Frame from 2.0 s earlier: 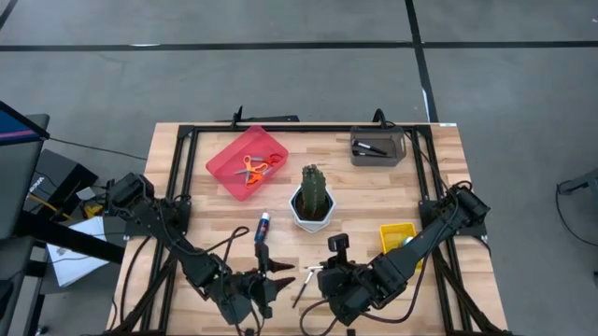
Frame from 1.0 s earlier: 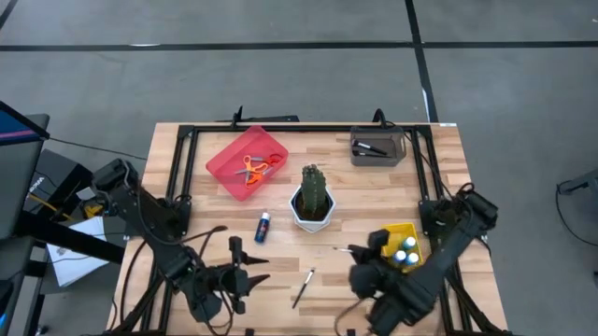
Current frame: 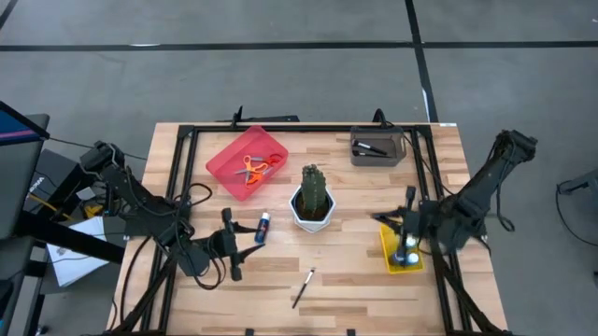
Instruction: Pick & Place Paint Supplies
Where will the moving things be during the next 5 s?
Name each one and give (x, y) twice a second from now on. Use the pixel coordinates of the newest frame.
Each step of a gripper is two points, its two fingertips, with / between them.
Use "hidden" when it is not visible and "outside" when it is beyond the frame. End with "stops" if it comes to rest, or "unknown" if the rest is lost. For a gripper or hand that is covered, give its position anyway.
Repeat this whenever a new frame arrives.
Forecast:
thin white paintbrush: (392, 219) (388, 191) (381, 171) (376, 158) (376, 144) (375, 136) (374, 135) (375, 138) (376, 141) stops
robot's left gripper: (263, 230)/(265, 243) (265, 238)/(267, 250) (267, 242)/(269, 254) (274, 259)/(275, 271) (278, 266)/(279, 278) stops
robot's right gripper: (371, 217)/(372, 216) (374, 178)/(374, 177) (368, 164)/(368, 164) (369, 153)/(369, 153) (369, 134)/(370, 134) (369, 135)/(369, 135) (368, 134)/(368, 133) (371, 137)/(371, 137) (372, 143)/(372, 142) stops

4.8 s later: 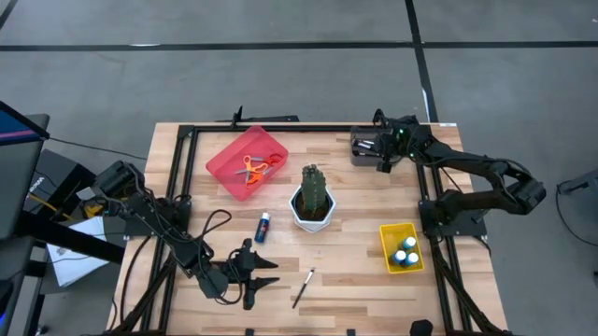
robot's left gripper: (278, 268)/(279, 279) (278, 268)/(279, 279) (278, 268)/(279, 279) (278, 268)/(279, 279) (278, 268)/(279, 279) (278, 268)/(279, 279) (278, 268)/(279, 279) (279, 264)/(280, 276) (284, 245)/(286, 258) (271, 249)/(271, 268) (264, 232)/(268, 252)
robot's right gripper: (371, 143)/(371, 142) (370, 144)/(370, 143) (369, 145)/(370, 143) (369, 144)/(369, 142) (368, 141)/(369, 140) (367, 140)/(370, 133) (367, 139)/(371, 131) (363, 139)/(367, 132) (350, 172)/(351, 164) (349, 213)/(347, 204) (367, 255)/(357, 244)

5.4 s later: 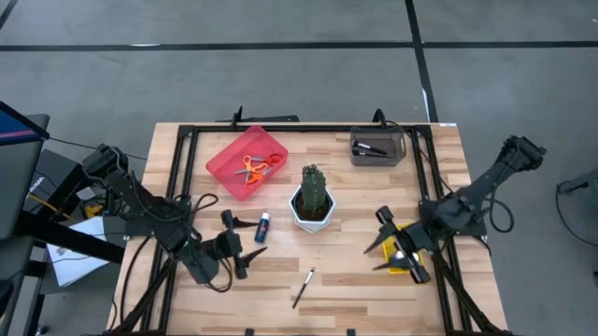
blue paint bottle with white cap: (263, 228) (263, 228) (263, 228) (263, 228) hidden (267, 239) (268, 246) stops
robot's left gripper: (261, 224)/(267, 246) (261, 222)/(269, 241) (264, 209)/(275, 225) (262, 202)/(276, 214) (262, 210)/(274, 223) (267, 224)/(275, 241) (272, 243)/(275, 263) (261, 248)/(264, 268) (255, 250)/(258, 267) (258, 250)/(261, 262) (259, 250)/(262, 262)

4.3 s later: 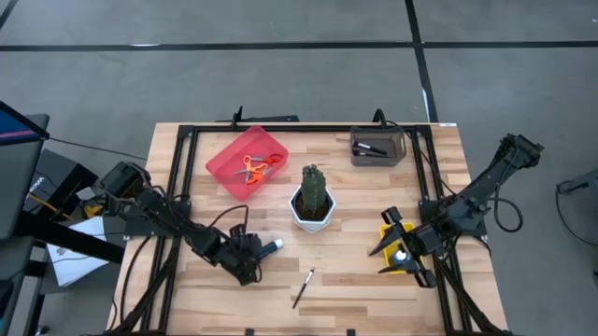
blue paint bottle with white cap: (268, 249) (269, 250) (270, 251) (276, 257) (286, 267) (299, 282) (301, 285) (300, 287) (301, 284) (302, 280) (303, 277)
robot's left gripper: (257, 249)/(260, 262) (259, 250)/(261, 262) (258, 251)/(261, 261) (259, 251)/(261, 260) (277, 264)/(277, 273) (295, 281)/(292, 291) (297, 281)/(294, 292) (296, 283)/(292, 295) (296, 282)/(293, 293) (297, 279)/(294, 290) (298, 278)/(295, 288)
robot's right gripper: (379, 274)/(371, 258) (379, 274)/(371, 258) (379, 274)/(371, 258) (379, 274)/(371, 258) (379, 274)/(371, 258) (377, 273)/(370, 257) (340, 295)/(330, 275) (314, 298)/(307, 280) (311, 295)/(304, 277) (315, 289)/(308, 272) (317, 288)/(310, 270)

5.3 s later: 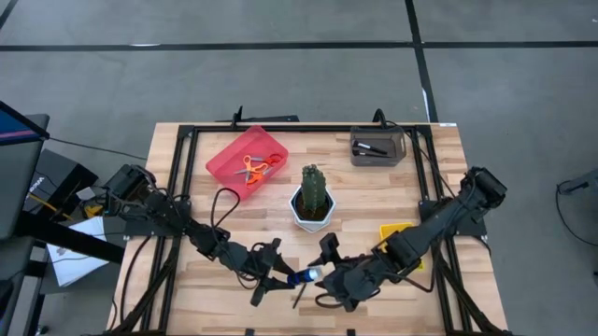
blue paint bottle with white cap: (304, 276) (305, 276) (309, 276) (332, 266) (353, 257) hidden hidden hidden hidden hidden hidden
robot's left gripper: (298, 278)/(295, 288) (298, 278)/(295, 288) (297, 276)/(294, 289) (290, 279)/(286, 295) (289, 280)/(285, 296) (282, 268)/(276, 284) (277, 265)/(270, 280) stops
robot's right gripper: (315, 284)/(308, 266) (315, 280)/(310, 268) (315, 279)/(312, 271) (338, 267)/(336, 259) (367, 261)/(367, 253) (387, 256)/(387, 248) (393, 222)/(394, 215) (390, 225)/(392, 219) (394, 235)/(396, 228) (392, 238)/(394, 232) (395, 243)/(397, 237)

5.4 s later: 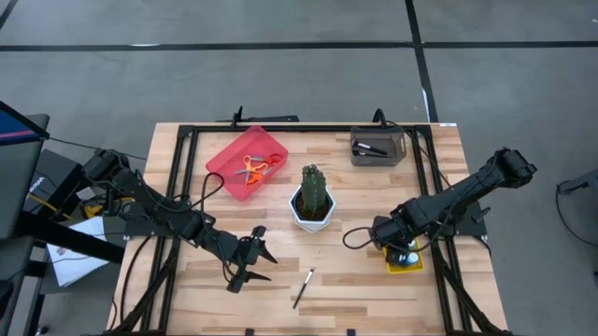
robot's right gripper: (395, 245)/(396, 239) (393, 246)/(396, 233) (382, 240)/(385, 226) (346, 264)/(342, 247) (335, 285)/(329, 271) (321, 288)/(317, 276) (315, 281)/(312, 271) (311, 278)/(309, 269) (311, 278)/(309, 269) (313, 276)/(311, 270) (316, 280)/(315, 280)

